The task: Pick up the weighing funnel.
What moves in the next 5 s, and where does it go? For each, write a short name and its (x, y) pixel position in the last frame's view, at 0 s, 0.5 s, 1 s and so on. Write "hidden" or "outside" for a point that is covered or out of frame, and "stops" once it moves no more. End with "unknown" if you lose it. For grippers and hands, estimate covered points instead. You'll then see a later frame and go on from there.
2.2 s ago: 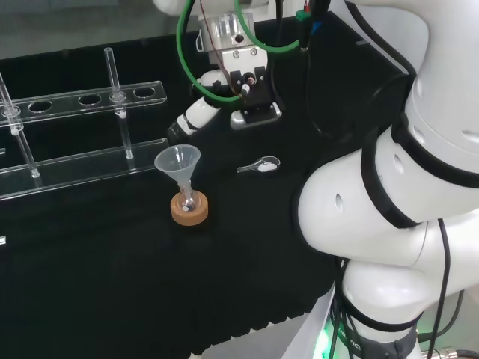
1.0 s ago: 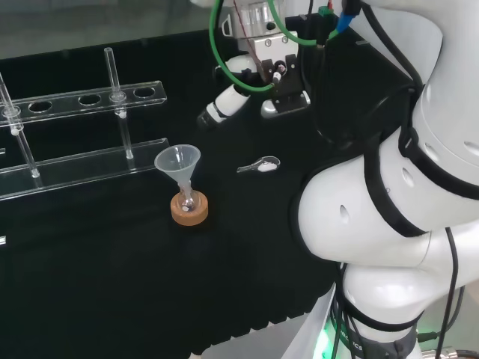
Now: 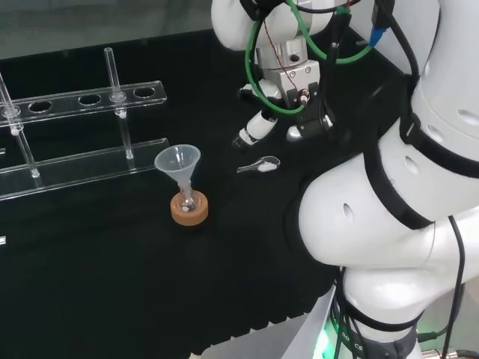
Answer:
robot's hand: (239, 115) (242, 112) (256, 121) (262, 136) (271, 148) (271, 156) (272, 161) stops

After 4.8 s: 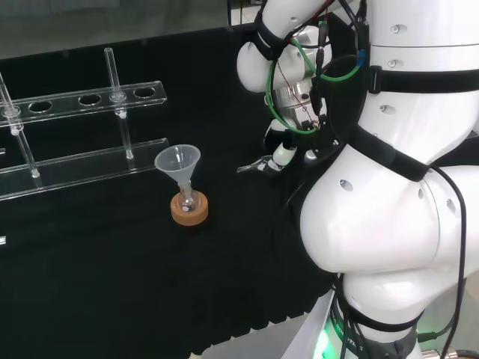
glass weighing funnel with white powder: (260, 164) (260, 164) (260, 164) (260, 165) (262, 167) (263, 169) (263, 167) (263, 164) (263, 160) (261, 148) (258, 131)
robot's hand: (276, 162) (273, 162) (273, 164) (273, 166) (274, 166) (282, 171) (282, 172) (282, 167) (282, 164) (282, 148) (278, 133)

